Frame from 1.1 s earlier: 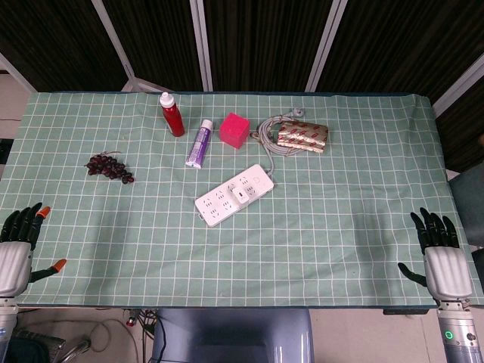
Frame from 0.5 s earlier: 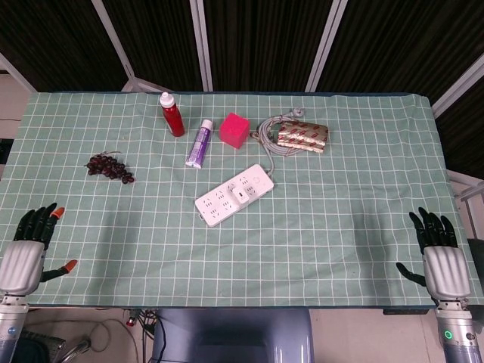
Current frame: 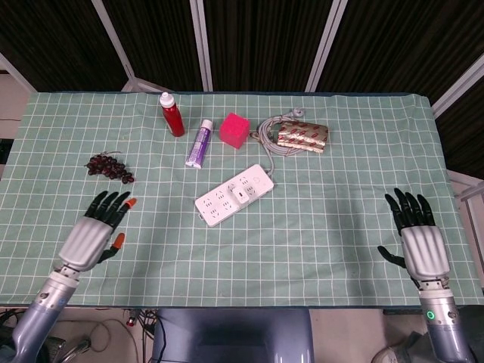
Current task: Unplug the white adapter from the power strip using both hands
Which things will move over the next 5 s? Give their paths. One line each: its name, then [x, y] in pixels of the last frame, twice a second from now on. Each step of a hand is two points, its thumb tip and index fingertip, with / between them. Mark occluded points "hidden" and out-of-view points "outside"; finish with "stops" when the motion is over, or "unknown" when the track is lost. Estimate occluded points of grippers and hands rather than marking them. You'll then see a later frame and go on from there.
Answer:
left robot hand: [122, 234]/[135, 200] [184, 231]/[203, 204] [194, 236]/[213, 213] [200, 238]/[218, 215] stops
right robot hand: [379, 247]/[386, 195] [355, 226]/[352, 173] [337, 215]/[330, 163] [322, 211]/[309, 160] [299, 211]/[281, 167] [271, 213]/[244, 177] [258, 213]/[235, 181] [253, 213]/[232, 185] [253, 212]/[234, 184] [252, 208]/[236, 183] [250, 206]/[237, 183]

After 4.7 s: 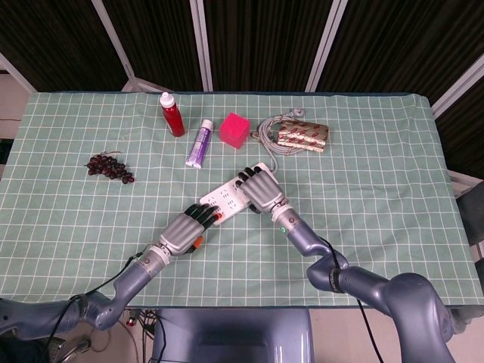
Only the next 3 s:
white adapter: [244, 193] [244, 193] [244, 191] [244, 187] [268, 177] [324, 206] [362, 243]
left robot hand: [201, 237]/[221, 216] [202, 237]/[221, 216] [202, 238]/[221, 216] [201, 237]/[219, 216] [194, 215]/[207, 185] [154, 218]/[156, 178] [107, 236]/[95, 189]
right robot hand: [250, 206]/[237, 183] [250, 206]/[237, 183] [249, 203]/[237, 179] [249, 197]/[237, 173] [272, 188]/[263, 163] [325, 199]/[318, 162] [352, 223]/[352, 176]

